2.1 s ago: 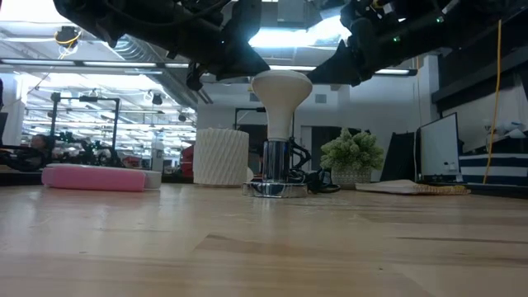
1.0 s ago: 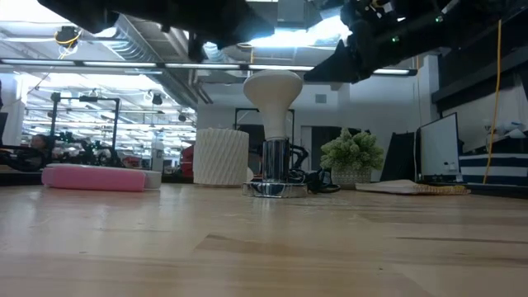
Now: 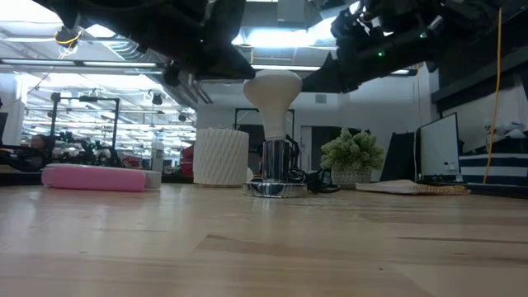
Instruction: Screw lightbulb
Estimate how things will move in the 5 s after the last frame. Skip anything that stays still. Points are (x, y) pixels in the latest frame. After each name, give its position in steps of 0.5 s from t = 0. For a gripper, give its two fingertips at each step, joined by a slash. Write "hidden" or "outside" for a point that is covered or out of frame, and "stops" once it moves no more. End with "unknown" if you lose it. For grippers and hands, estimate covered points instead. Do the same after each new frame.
robot's left gripper: (252, 73)/(252, 73) (249, 75)/(250, 75) (249, 76)/(250, 76) (246, 78)/(247, 78) (243, 79)/(244, 79) (246, 83)/(246, 83) (244, 83)/(244, 83) (242, 82)/(242, 82) (237, 72)/(237, 72) (234, 58)/(234, 58) (247, 51)/(248, 51)
robot's right gripper: (296, 89)/(296, 89) (296, 89)/(296, 90) (297, 90)/(297, 91) (297, 89)/(297, 89) (303, 82)/(303, 82) (306, 72)/(306, 72) (305, 71)/(305, 71) (305, 69)/(305, 70) (301, 65)/(301, 65) (304, 51)/(304, 51) (344, 27)/(344, 27)

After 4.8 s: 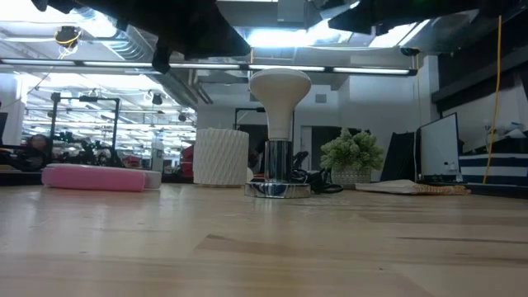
robot's left gripper: (246, 49)/(247, 48) (255, 56)/(256, 56) (260, 59)/(260, 59) (260, 65)/(260, 65) (261, 65)/(262, 64) (261, 66)/(261, 65) (260, 70)/(260, 70) (254, 77)/(254, 77) (247, 78)/(247, 78) (244, 78)/(244, 78) (234, 58)/(234, 58)
robot's right gripper: (327, 26)/(327, 26) (338, 49)/(338, 49) (309, 88)/(309, 88) (306, 76)/(306, 76) (304, 76)/(304, 76) (298, 86)/(298, 86) (300, 86)/(300, 86) (302, 89)/(302, 89) (306, 84)/(306, 84) (309, 77)/(309, 77) (309, 52)/(309, 52)

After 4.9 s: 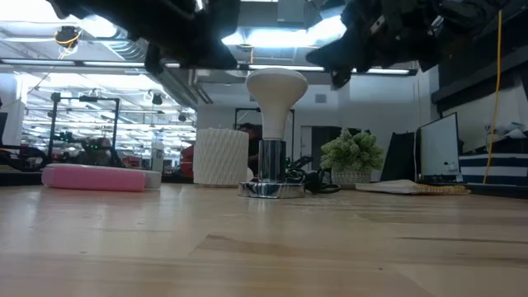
robot's left gripper: (234, 62)/(234, 62) (254, 65)/(254, 65) (256, 72)/(256, 71) (248, 74)/(248, 74) (242, 85)/(243, 84) (232, 72)/(232, 71) (243, 63)/(243, 63) (252, 73)/(252, 73) (250, 80)/(250, 79) (242, 85)/(243, 85) (229, 60)/(230, 60)
robot's right gripper: (308, 58)/(308, 58) (302, 78)/(302, 78) (300, 87)/(300, 87) (304, 85)/(304, 85) (306, 73)/(306, 73) (303, 43)/(303, 43) (300, 62)/(300, 62) (297, 88)/(297, 88) (299, 87)/(299, 87) (304, 74)/(304, 74) (300, 56)/(300, 56)

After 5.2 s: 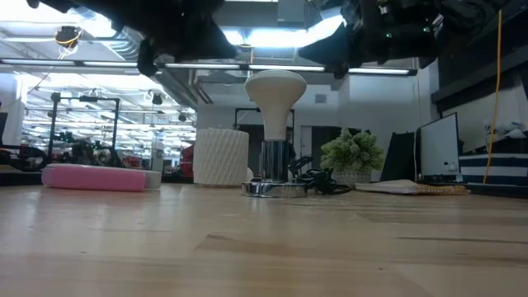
robot's left gripper: (234, 52)/(235, 51) (252, 62)/(253, 61) (258, 68)/(258, 67) (257, 77)/(257, 76) (247, 80)/(247, 79) (243, 74)/(243, 74) (237, 52)/(238, 52) (241, 46)/(242, 46) (261, 64)/(262, 64) (261, 62)/(261, 62) (261, 68)/(261, 67)
robot's right gripper: (300, 53)/(300, 53) (298, 82)/(298, 82) (298, 86)/(298, 86) (300, 83)/(300, 83) (305, 80)/(305, 80) (303, 67)/(303, 67) (310, 35)/(310, 35) (309, 46)/(309, 46) (302, 77)/(302, 77) (304, 79)/(304, 79) (300, 88)/(300, 88)

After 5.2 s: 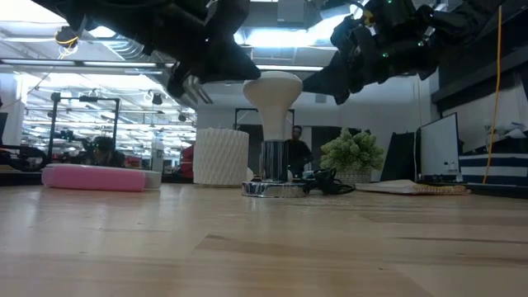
robot's left gripper: (257, 74)/(257, 74) (247, 76)/(247, 76) (246, 63)/(247, 63) (260, 51)/(260, 51) (269, 67)/(269, 67) (264, 66)/(264, 66) (262, 71)/(263, 70) (253, 79)/(254, 79) (251, 80)/(252, 80) (251, 68)/(252, 67) (262, 80)/(262, 80)
robot's right gripper: (300, 87)/(300, 87) (303, 78)/(303, 78) (304, 49)/(304, 49) (305, 60)/(305, 60) (300, 89)/(300, 89) (301, 90)/(301, 90) (301, 90)/(301, 90) (302, 86)/(302, 86) (305, 79)/(305, 79) (306, 58)/(306, 58) (297, 79)/(297, 79)

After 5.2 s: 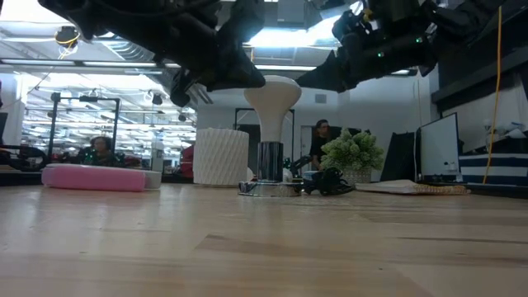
robot's left gripper: (262, 81)/(262, 81) (262, 81)/(263, 81) (260, 82)/(261, 81) (251, 82)/(252, 82) (247, 89)/(247, 88) (242, 79)/(242, 79) (252, 77)/(253, 76) (261, 81)/(262, 81) stops
robot's right gripper: (296, 82)/(296, 82) (295, 93)/(295, 93) (295, 91)/(295, 91) (296, 91)/(296, 91) (297, 75)/(297, 75) (298, 44)/(298, 44) (298, 67)/(298, 67) (293, 88)/(293, 88) (294, 91)/(294, 91) stops

